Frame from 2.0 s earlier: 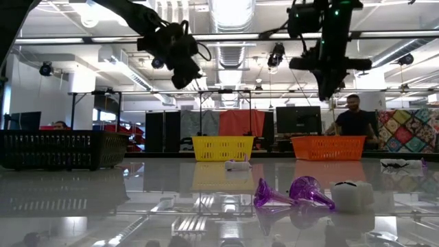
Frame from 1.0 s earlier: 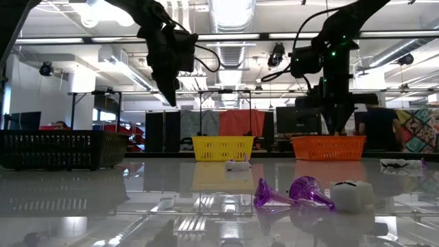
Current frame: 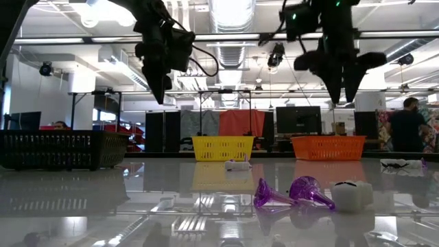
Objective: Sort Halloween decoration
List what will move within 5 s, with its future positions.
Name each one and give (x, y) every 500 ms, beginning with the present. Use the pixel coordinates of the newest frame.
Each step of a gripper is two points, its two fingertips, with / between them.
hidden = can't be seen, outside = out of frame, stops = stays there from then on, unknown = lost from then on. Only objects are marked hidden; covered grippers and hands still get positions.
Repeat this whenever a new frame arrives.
robot's right gripper: (338, 100)/(350, 100) (363, 80)/(378, 81) outside outside outside outside outside outside outside outside outside

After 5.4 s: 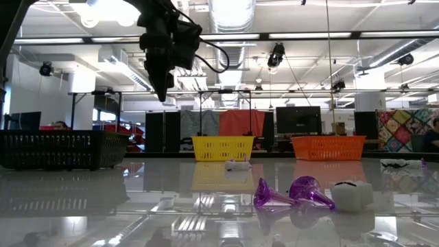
robot's left gripper: (161, 100)/(161, 97) (160, 100)/(159, 97) (160, 100)/(159, 97) (157, 100)/(156, 96) (157, 100)/(156, 96) (157, 100)/(156, 96) (157, 100)/(156, 96) (157, 100)/(155, 96) (152, 99)/(151, 95) (147, 99)/(146, 96) (142, 99)/(141, 96)
robot's right gripper: outside outside outside outside outside outside outside outside outside (404, 89)/(404, 89) (293, 95)/(293, 95)

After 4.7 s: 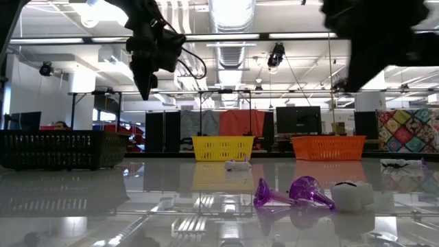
robot's left gripper: (144, 99)/(143, 96) (142, 99)/(141, 96) (152, 100)/(152, 98) (157, 101)/(157, 98) (163, 100)/(162, 98) (155, 103)/(155, 101) (141, 116)/(141, 113) (121, 107)/(120, 103) (78, 101)/(77, 95) (33, 118)/(35, 110) (5, 114)/(15, 106)
robot's right gripper: (342, 87)/(342, 87) (269, 97)/(269, 98) (241, 105)/(241, 105) (238, 126)/(239, 126) (227, 112)/(231, 115) (236, 106)/(243, 111) (267, 105)/(272, 110) (302, 114)/(303, 119) (305, 112)/(306, 118) (314, 110)/(315, 117) (309, 107)/(311, 114)

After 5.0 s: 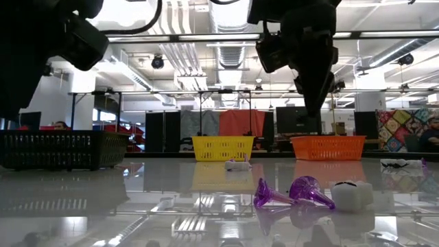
small white toy: hidden hidden hidden hidden hidden (12, 157) (110, 125) (165, 114) (220, 102) (234, 85) (248, 68)
robot's left gripper: (5, 114)/(15, 106) outside/(1, 141) outside outside outside outside (115, 124)/(115, 124) (206, 100)/(206, 99) (225, 101)/(225, 101) (235, 92)/(235, 92) (247, 65)/(247, 65)
robot's right gripper: (309, 107)/(311, 114) (310, 101)/(311, 111) (310, 97)/(310, 107) (313, 96)/(312, 107) (317, 94)/(316, 106) (296, 81)/(297, 95) (268, 17)/(271, 34) (275, 21)/(280, 32) (277, 40)/(285, 46) (277, 48)/(286, 53) (272, 44)/(281, 49)

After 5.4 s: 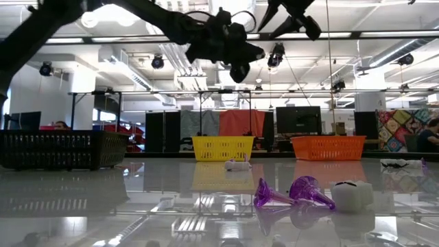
small white toy: (259, 55) (261, 54) (263, 54) (265, 53) (264, 54) (263, 54) (262, 54) (262, 50) stops
robot's left gripper: (262, 53)/(262, 52) (261, 57)/(261, 56) (263, 50)/(263, 50) (267, 50)/(267, 50) (266, 52)/(266, 52) (266, 53)/(266, 52) (266, 53)/(265, 51) (264, 48)/(264, 47) (262, 43)/(262, 42) stops
robot's right gripper: (259, 31)/(268, 38) (265, 40)/(273, 47) (259, 45)/(266, 53) (256, 43)/(263, 51) (259, 48)/(264, 53) (259, 52)/(259, 52) (261, 48)/(261, 48) (266, 42)/(266, 43) (260, 37)/(265, 43) (257, 41)/(261, 46) (256, 47)/(256, 48)

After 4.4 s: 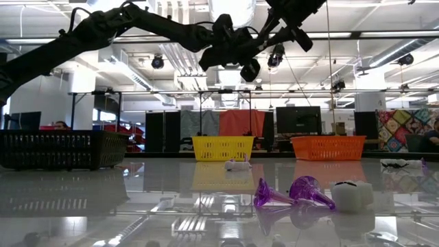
small white toy: (262, 47) (262, 47) (262, 47) (270, 50) (288, 67) (314, 96) (335, 120) (337, 127) hidden hidden hidden
robot's left gripper: (264, 42)/(264, 41) (264, 42)/(264, 41) (267, 45)/(265, 41) (266, 48)/(263, 41) (265, 53)/(262, 46) (254, 62)/(252, 56) (219, 88)/(218, 83) (205, 108)/(205, 105) (200, 101)/(200, 99) (180, 71)/(180, 68) (143, 74)/(143, 70)
robot's right gripper: (256, 41)/(261, 46) (256, 47)/(257, 48) (257, 47)/(257, 47) (267, 47)/(267, 47) (299, 62)/(299, 62) (335, 96)/(335, 96) (335, 117)/(335, 117) (332, 121)/(333, 121) (317, 118)/(324, 119) (304, 98)/(312, 100) (293, 93)/(300, 96)

